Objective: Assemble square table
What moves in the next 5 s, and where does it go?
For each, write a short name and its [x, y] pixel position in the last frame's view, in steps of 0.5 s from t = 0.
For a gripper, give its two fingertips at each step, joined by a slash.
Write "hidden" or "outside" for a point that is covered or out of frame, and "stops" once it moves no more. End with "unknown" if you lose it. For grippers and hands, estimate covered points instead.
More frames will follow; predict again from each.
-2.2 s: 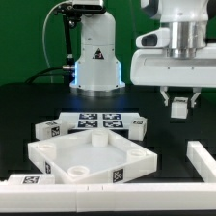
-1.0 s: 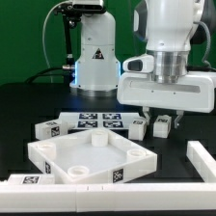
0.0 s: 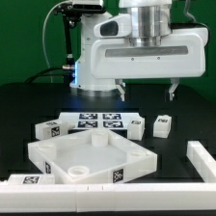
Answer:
white square tabletop: [92, 157] [92, 157] [92, 157] [92, 157] [92, 157] [93, 157] [103, 157] [132, 162] [151, 165] [157, 165] [157, 165]
gripper: [130, 100]/[165, 100] [106, 105]/[142, 103] [95, 112]/[133, 108] [46, 145]/[84, 140] [38, 154]/[77, 148] [34, 167]/[70, 162] [50, 165]/[55, 164] [82, 163]/[86, 163] [97, 164]/[101, 164] [97, 163]/[107, 164] [89, 142]/[125, 143]

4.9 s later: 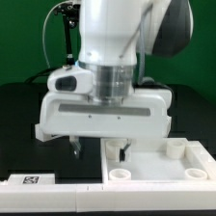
white table leg: hidden hidden [136, 128] [136, 128] [136, 128] [136, 128] [136, 128] [136, 128] [134, 126] [133, 113] [149, 96]
gripper: [84, 153]/[120, 154] [96, 123]/[134, 124] [114, 109]/[149, 110] [112, 108]/[146, 110] [115, 115]/[147, 118] [119, 116]/[150, 119] [115, 120]/[145, 124] [119, 125]/[148, 130] [125, 126]/[141, 129] [125, 100]/[140, 101] [136, 98]/[152, 98]

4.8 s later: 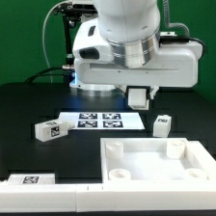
white table leg: [138, 99] [165, 92] [176, 95] [187, 102] [184, 110] [188, 116] [193, 130] [198, 141] [197, 145] [196, 149] [196, 151]
gripper: [131, 97]/[146, 97] [160, 83]/[178, 82] [166, 87]/[185, 85] [176, 92]/[195, 90] [178, 100]/[197, 99] [182, 111]/[201, 110] [186, 123]/[205, 123] [189, 132]/[207, 131] [191, 137]/[209, 136] [189, 143]/[207, 142] [174, 140]/[214, 139]

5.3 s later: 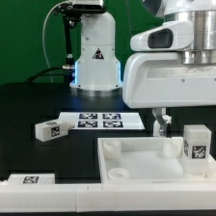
gripper: [172, 136]/[214, 134] [174, 141]/outside [186, 140]/[207, 142] [189, 141]/[206, 145] [192, 140]/[200, 147] [191, 139]/[204, 149] [181, 142]/outside [176, 146]/outside [187, 145]/[206, 148] [194, 144]/[201, 152] [186, 141]/[214, 151]

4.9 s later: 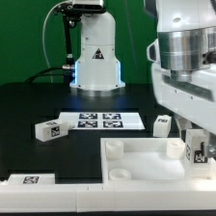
white table leg: [198, 155] [198, 155] [197, 155] [193, 154] [195, 155] [198, 155] [198, 155] [197, 155] [196, 154] stops
gripper: [190, 142]/[208, 151] [179, 143]/outside [168, 148]/[214, 147] [182, 148]/[202, 149] [187, 146]/[196, 151] [185, 144]/[202, 150] [181, 143]/outside [180, 147]/outside [188, 148]/[209, 148] [193, 145]/[208, 149] [199, 145]/[206, 151]

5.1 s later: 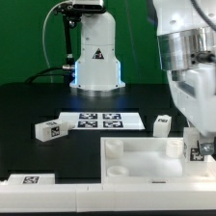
gripper: [200, 145]/[205, 151] [201, 145]/[202, 152] [202, 118]/[209, 128] [201, 116]/[208, 125] [192, 106]/outside [184, 111]/outside [169, 111]/[206, 112] [165, 114]/[203, 114] [157, 106]/[191, 109] [146, 106]/[178, 110] [151, 109]/[184, 112]

